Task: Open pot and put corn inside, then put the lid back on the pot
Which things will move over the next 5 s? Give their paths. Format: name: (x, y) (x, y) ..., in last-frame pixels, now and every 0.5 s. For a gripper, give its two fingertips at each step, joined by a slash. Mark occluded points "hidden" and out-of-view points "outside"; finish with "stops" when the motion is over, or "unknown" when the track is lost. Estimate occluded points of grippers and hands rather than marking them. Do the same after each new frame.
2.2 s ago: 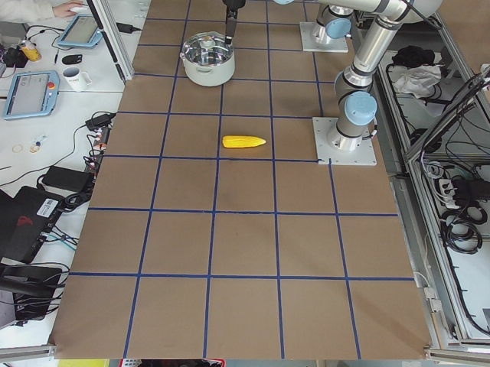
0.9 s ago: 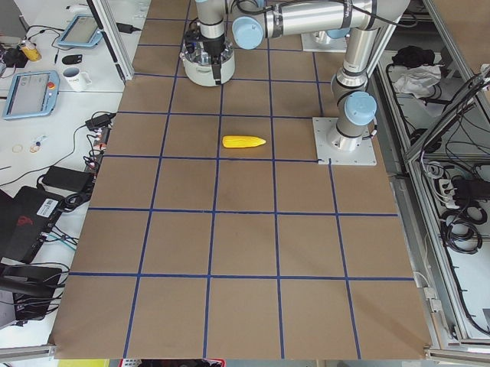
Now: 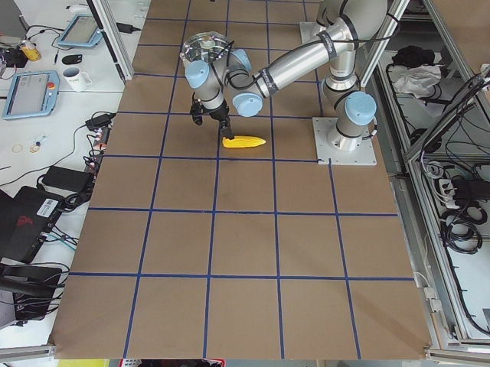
yellow corn cob: (243, 141) (243, 141) (243, 141) (242, 141) (239, 132) (229, 108) (219, 85) (214, 69) (208, 52) (205, 44) (205, 46)
robot's left gripper: (232, 139)/(229, 123) (237, 148)/(234, 132) (243, 150)/(241, 134) (243, 148)/(242, 140) (242, 145)/(241, 139) (234, 130)/(233, 124) (219, 88)/(219, 83) (213, 55)/(213, 50) (207, 46)/(207, 42) (205, 52)/(204, 47) (205, 51)/(205, 46)
robot's right gripper: (213, 0)/outside (207, 32)/(212, 21) (207, 45)/(212, 34) (206, 46)/(211, 37) (207, 44)/(209, 38) (212, 22)/(214, 16) outside outside stops

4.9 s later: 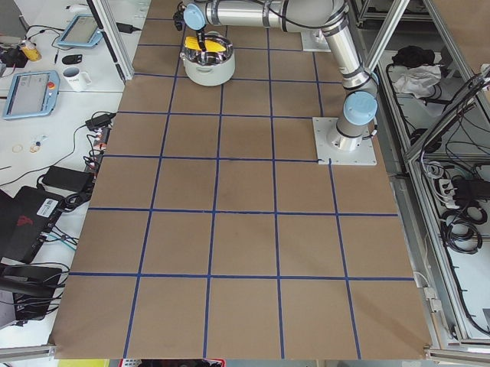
yellow corn cob: (204, 45) (206, 47) (207, 49) (207, 52) (207, 57) stops
glass pot lid: hidden hidden hidden hidden hidden hidden (213, 27) (212, 33) (211, 40) (210, 46) (209, 46)
robot's left gripper: (205, 52)/(204, 47) (207, 48)/(206, 44) (207, 49)/(206, 42) (207, 49)/(206, 40) (206, 42)/(204, 29) (204, 30)/(202, 15) (218, 39)/(217, 26) (224, 46)/(223, 31) (223, 47)/(225, 33) (232, 42)/(233, 26) (231, 43)/(232, 27)
robot's right gripper: outside outside outside outside outside outside (213, 21)/(215, 15) (208, 34)/(212, 28) (208, 40)/(212, 35) stops

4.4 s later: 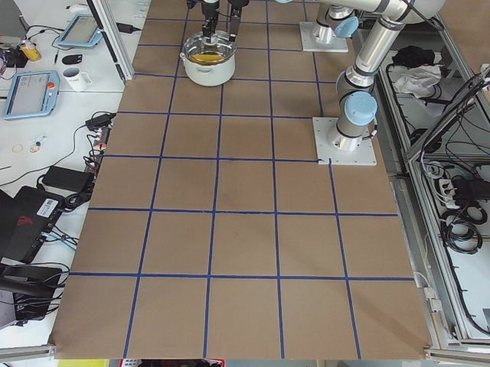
robot's right gripper: (209, 42)/(213, 37) (209, 44)/(213, 38) (209, 44)/(212, 38) (208, 45)/(212, 39) (207, 45)/(210, 39) (207, 46)/(210, 40) (207, 46)/(211, 41) (207, 46)/(210, 40) (207, 45)/(210, 39) (206, 38)/(211, 28) (225, 6)/outside

